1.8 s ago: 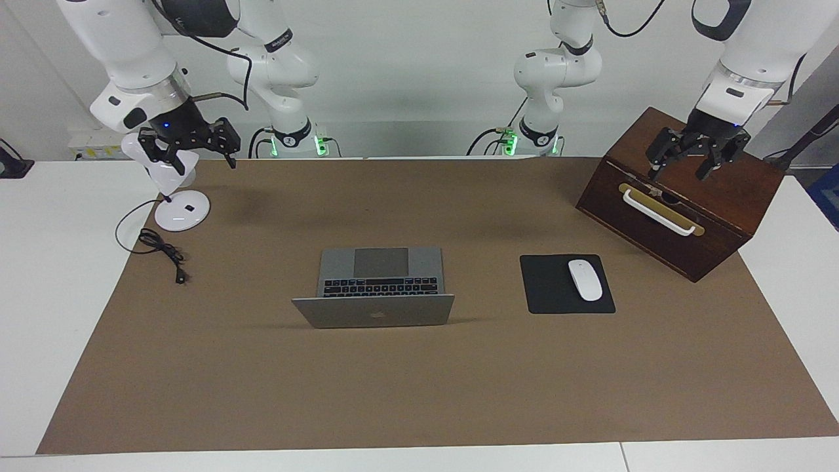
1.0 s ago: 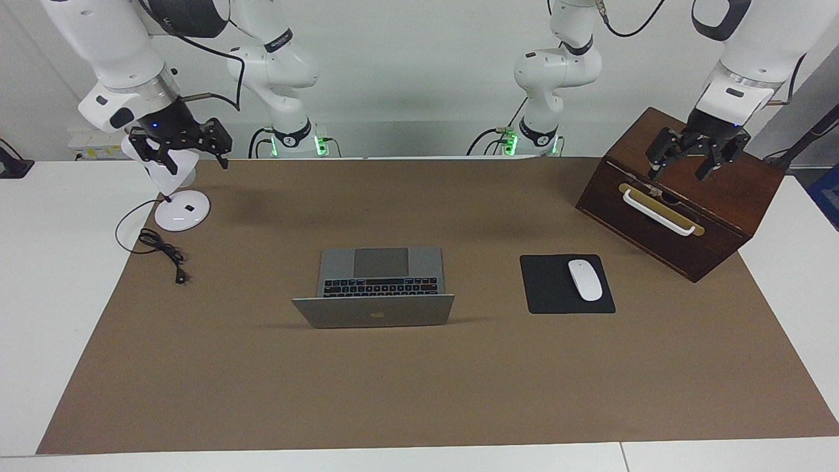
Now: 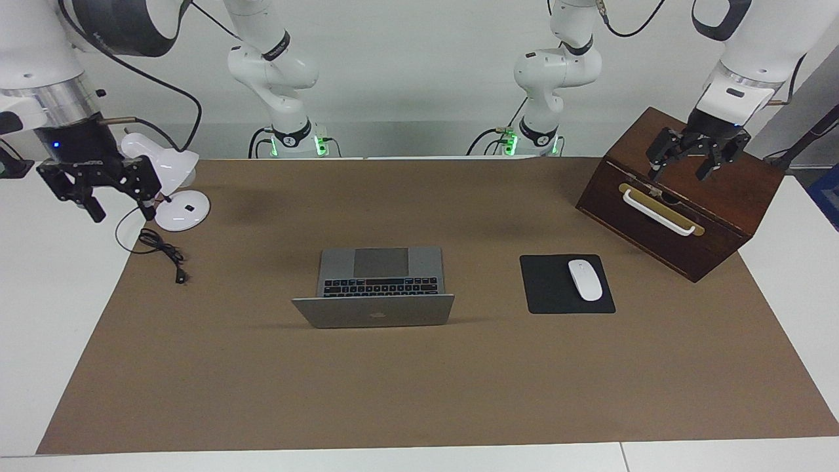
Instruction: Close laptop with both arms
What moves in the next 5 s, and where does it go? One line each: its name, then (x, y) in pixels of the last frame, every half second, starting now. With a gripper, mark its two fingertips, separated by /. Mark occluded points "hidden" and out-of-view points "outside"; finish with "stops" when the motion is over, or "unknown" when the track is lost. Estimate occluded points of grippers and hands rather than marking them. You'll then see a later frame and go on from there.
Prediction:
robot's left gripper: (656, 177)/(700, 175) (652, 177)/(696, 177) (650, 179)/(694, 178) (665, 185)/(672, 185) (615, 206)/(616, 206) (551, 216)/(552, 216) (497, 223)/(498, 223) (459, 241)/(460, 241) (447, 253)/(447, 253) (438, 257)/(439, 258) (433, 259)/(433, 259)
robot's right gripper: (102, 219)/(150, 218) (109, 287)/(134, 286) (171, 335)/(171, 335) (280, 325)/(281, 325) (337, 319)/(337, 319) (346, 320)/(347, 320) (347, 322)/(348, 322) (345, 323)/(345, 323) (342, 311)/(342, 311) (341, 309)/(341, 309) (343, 305)/(344, 305)

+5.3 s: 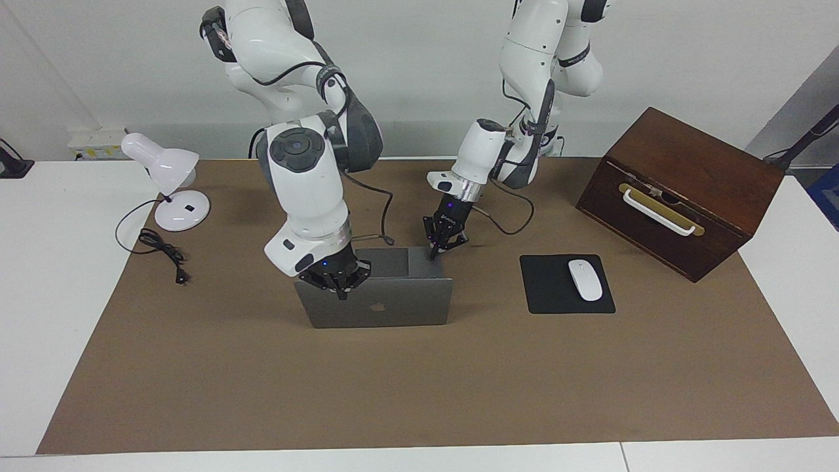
robot's right gripper: (343, 297)/(343, 297) (335, 282)/(336, 282) (337, 270)/(337, 270) (340, 263)/(340, 263) (339, 258)/(340, 258) (338, 251)/(338, 251) (340, 245)/(341, 245) (343, 239)/(343, 239) (342, 239)/(343, 239) (342, 239)/(342, 239) (334, 244)/(335, 244)

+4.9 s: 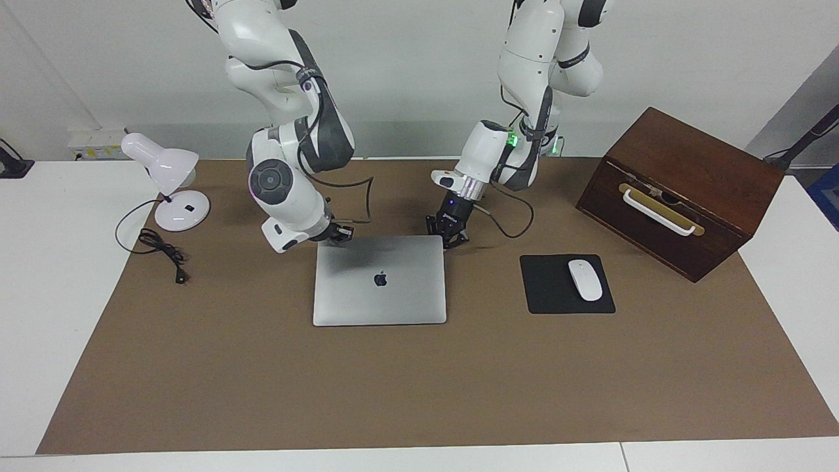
robot's left gripper: (434, 259)/(434, 260) (434, 259)/(434, 260) (434, 259)/(434, 260) (439, 260)/(440, 260) (471, 251)/(471, 251) (484, 234)/(484, 234) (510, 216)/(514, 217) (541, 200)/(568, 209) (608, 194)/(648, 198) (643, 179)/(685, 182) (652, 174)/(695, 173)
robot's right gripper: (336, 242)/(336, 242) (320, 271)/(320, 271) (221, 299)/(224, 299) (154, 248)/(192, 246) (177, 203)/(225, 206) (175, 164)/(223, 169) (161, 175)/(208, 181) (155, 177)/(201, 184) (148, 175)/(198, 178) (146, 174)/(197, 176) (154, 169)/(203, 171)

